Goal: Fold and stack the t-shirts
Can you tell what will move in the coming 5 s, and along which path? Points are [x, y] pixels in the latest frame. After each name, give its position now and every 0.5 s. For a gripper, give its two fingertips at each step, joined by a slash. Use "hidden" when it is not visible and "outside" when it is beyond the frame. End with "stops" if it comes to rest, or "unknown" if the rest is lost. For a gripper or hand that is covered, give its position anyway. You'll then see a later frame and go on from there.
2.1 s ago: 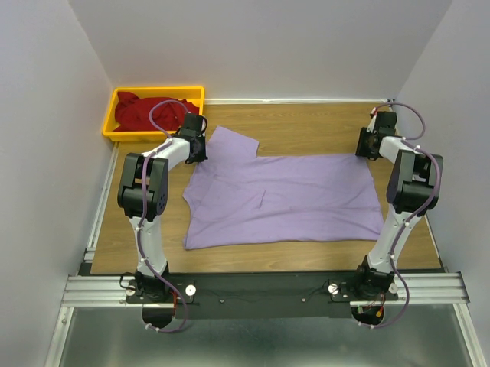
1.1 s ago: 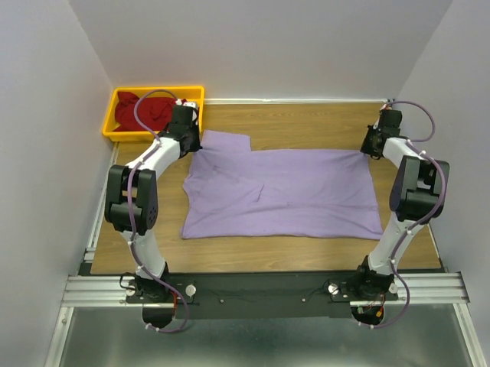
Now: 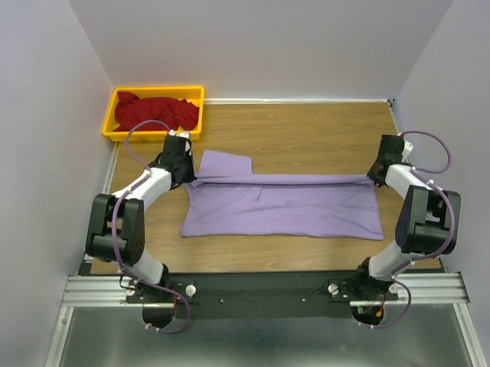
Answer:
robot's left gripper: [191, 177]/[191, 177] [192, 185]/[192, 185] [184, 185]/[199, 182] [168, 167]/[190, 162] [163, 172]/[186, 167] [164, 174]/[187, 169] [165, 175]/[188, 170] stops
robot's right gripper: [378, 178]/[378, 178] [377, 185]/[378, 186] [369, 169]/[380, 177] [271, 160]/[280, 162] [239, 162]/[246, 162] [235, 166]/[235, 166] [235, 180]/[235, 180] [234, 217]/[236, 215] [237, 203]/[242, 198] [232, 191]/[237, 188] [230, 189]/[230, 189]

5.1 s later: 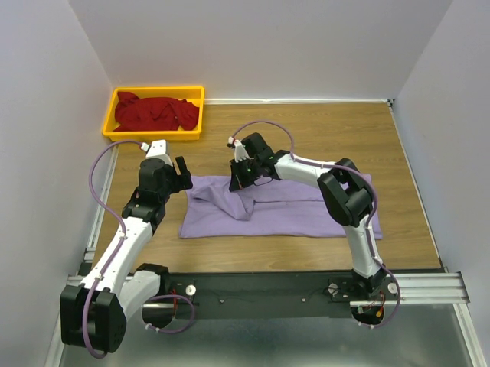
robot's right gripper: [229, 190]/[229, 190] [227, 210]/[227, 210] [217, 233]/[217, 233] [224, 239]/[224, 238] [230, 214]/[234, 210] [233, 212]/[240, 207] [239, 214]/[246, 209] [262, 219]/[269, 214] [251, 203]/[263, 201] [253, 212]/[262, 214] [249, 217]/[257, 220]

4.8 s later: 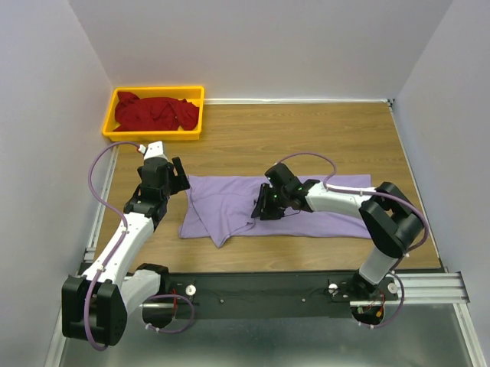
purple t-shirt: [280, 207] [280, 207] [280, 207] [280, 207] [280, 207] [280, 207] [277, 205] [275, 195] [279, 187] stops
robot's left gripper: [162, 182]/[184, 176] [162, 182]/[184, 176] [162, 182]/[184, 176] [162, 182]/[184, 176] [167, 183]/[189, 178] [192, 181]/[208, 178] [184, 184]/[200, 180] [184, 174]/[199, 170] [177, 166]/[195, 158] [194, 220]/[210, 213] [199, 226]/[213, 219]
robot's right gripper: [252, 216]/[260, 218] [249, 220]/[254, 222] [256, 217]/[256, 217] [259, 221]/[259, 221] [262, 213]/[269, 213] [334, 171]/[342, 175] [355, 182]/[361, 188] [361, 166]/[365, 173] [347, 158]/[352, 164] [265, 196]/[270, 199] [260, 200]/[265, 202]

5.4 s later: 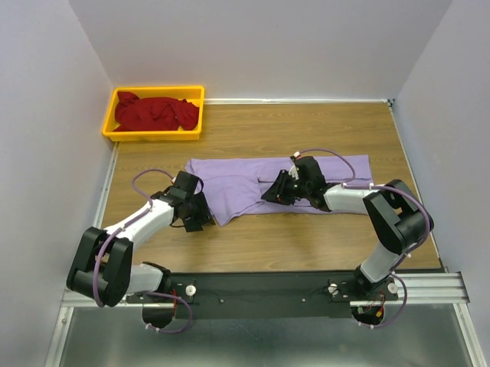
robot's left gripper: [203, 229]/[215, 223] [213, 225]/[224, 220] [222, 224]/[224, 223] [221, 225]/[221, 225] [217, 220]/[217, 220] [209, 205]/[209, 205] [203, 192]/[203, 192] [192, 185]/[206, 181] [172, 170]/[192, 164] [152, 173]/[177, 165] [152, 172]/[177, 164]
robot's right gripper: [262, 197]/[266, 199] [262, 198]/[266, 200] [261, 198]/[266, 200] [259, 199]/[264, 201] [260, 197]/[260, 197] [254, 180]/[254, 180] [251, 177]/[251, 177] [251, 174]/[255, 175] [240, 178]/[242, 177] [236, 192]/[237, 192] [233, 186]/[233, 186]

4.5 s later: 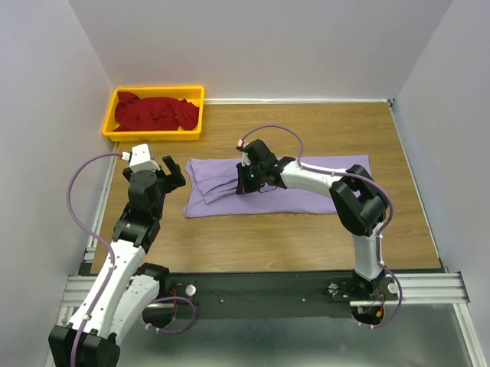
robot's left gripper: [152, 173]/[177, 165] [151, 172]/[177, 164] [151, 172]/[177, 164] [152, 172]/[177, 164] [152, 172]/[177, 164] [152, 172]/[177, 164] [152, 172]/[177, 164] [152, 172]/[177, 164] [152, 172]/[177, 164] [153, 173]/[178, 165] [183, 185]/[205, 179]
robot's right gripper: [236, 192]/[237, 192] [233, 186]/[233, 186] [235, 188]/[235, 188] [236, 186]/[237, 186] [232, 178]/[238, 177] [233, 177]/[250, 179] [232, 179]/[249, 184] [228, 176]/[244, 181] [222, 171]/[238, 176] [230, 158]/[244, 163] [246, 175]/[253, 179]

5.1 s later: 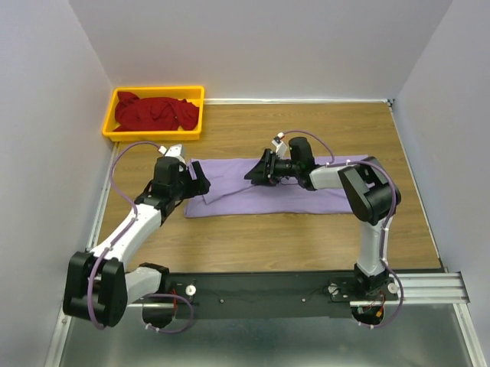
purple t-shirt: [280, 186] [283, 186] [284, 186] [284, 186] [286, 182] [337, 167] [339, 166] [312, 171] [284, 176] [275, 177] [275, 177]
robot's left gripper: [189, 188]/[210, 182] [203, 199]/[222, 193] [201, 198]/[220, 191] [163, 173]/[186, 165] [145, 179]/[169, 169] [146, 178]/[170, 168] [147, 177]/[171, 167] [147, 176]/[171, 166] [150, 176]/[174, 167] [161, 177]/[184, 170] [180, 181]/[202, 177]
robot's right gripper: [245, 177]/[251, 181] [242, 175]/[247, 180] [252, 175]/[257, 181] [221, 178]/[228, 175] [213, 182]/[221, 179] [268, 125]/[278, 126] [314, 160]/[324, 163] [319, 179]/[327, 181] [247, 176]/[256, 177] [275, 210]/[285, 211] [249, 231]/[257, 228]

